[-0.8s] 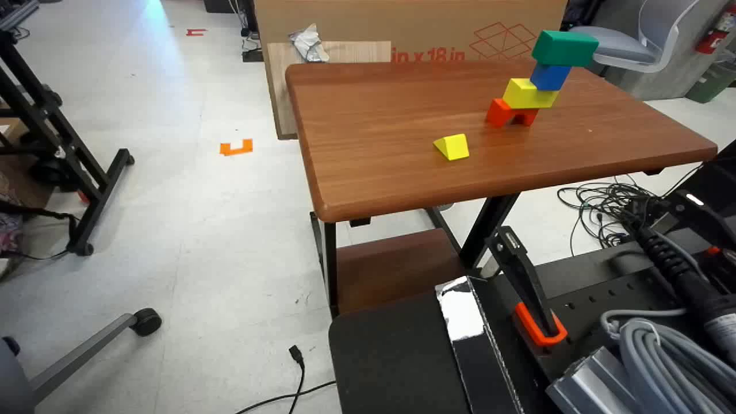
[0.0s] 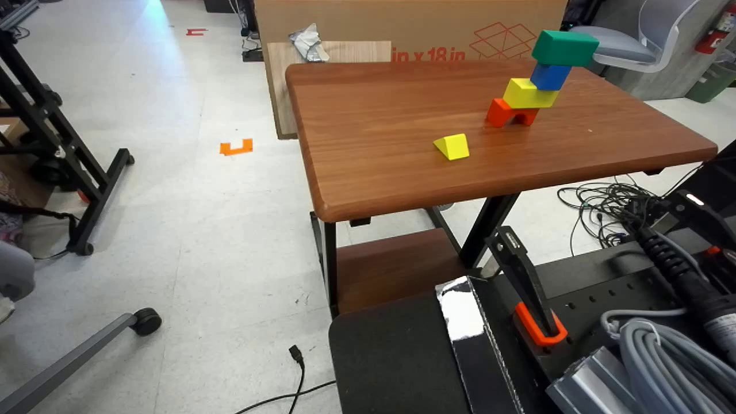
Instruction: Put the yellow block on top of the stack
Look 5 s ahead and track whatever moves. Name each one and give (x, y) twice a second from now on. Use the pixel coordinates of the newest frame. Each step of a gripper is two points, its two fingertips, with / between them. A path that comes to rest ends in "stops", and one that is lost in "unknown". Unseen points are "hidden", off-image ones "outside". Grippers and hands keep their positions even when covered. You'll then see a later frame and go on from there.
yellow triangular block: (452, 146) (452, 146) (452, 146) (452, 146) (452, 146) (452, 146) (452, 146) (451, 128) (448, 99) hidden hidden
robot gripper: outside outside outside outside (455, 105)/(536, 95) (436, 127)/(513, 113) (427, 143)/(498, 129) (426, 131)/(483, 121) (429, 102)/(467, 100) outside outside

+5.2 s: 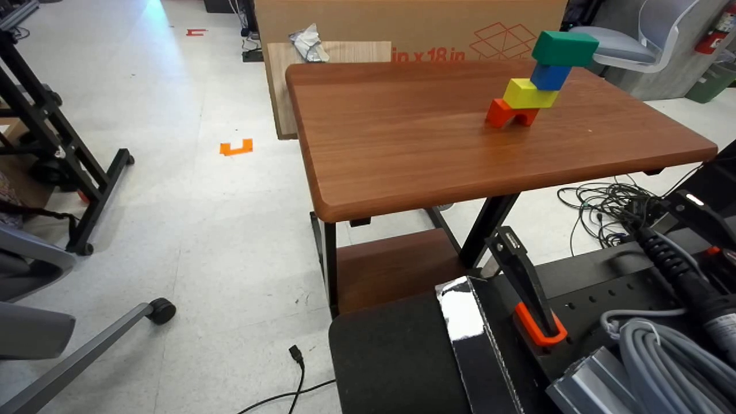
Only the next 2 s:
yellow triangular block: hidden hidden (589, 15) (582, 24) (578, 29)
robot gripper: outside outside (566, 16)/(604, 18) (555, 18)/(607, 23) (549, 20)/(608, 26)

